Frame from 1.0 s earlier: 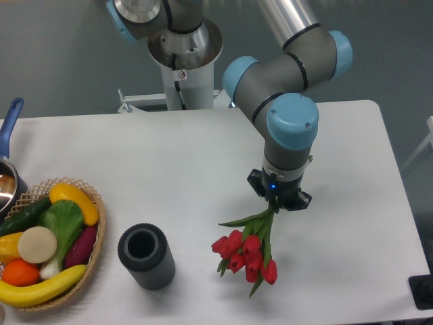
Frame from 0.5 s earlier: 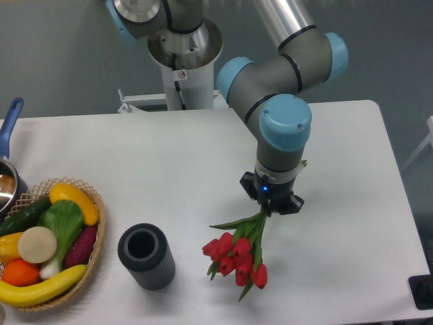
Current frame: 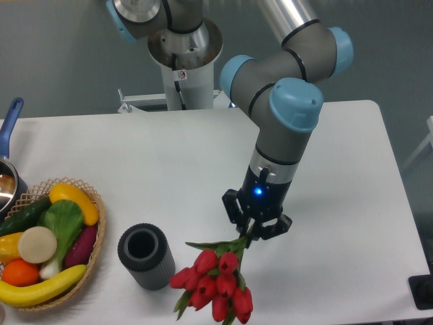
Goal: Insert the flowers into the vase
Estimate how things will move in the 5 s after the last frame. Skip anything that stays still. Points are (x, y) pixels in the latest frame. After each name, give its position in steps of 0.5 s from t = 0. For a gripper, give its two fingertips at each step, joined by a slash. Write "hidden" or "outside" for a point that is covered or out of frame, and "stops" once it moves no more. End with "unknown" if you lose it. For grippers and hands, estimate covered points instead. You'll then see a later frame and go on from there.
red tulip bouquet: (221, 270) (177, 278) (120, 256) (80, 243) (73, 245) (78, 248) (85, 256) (91, 263) (98, 263) (105, 256) (112, 248)
gripper: (247, 242)/(246, 241) (200, 256)/(199, 256) (151, 249)/(149, 248) (118, 243)/(116, 240) (114, 244)/(111, 240) (116, 245)/(113, 241) (122, 248)/(118, 242) (128, 251)/(121, 240) (138, 252)/(126, 235) (164, 244)/(145, 222) (214, 233)/(180, 203)

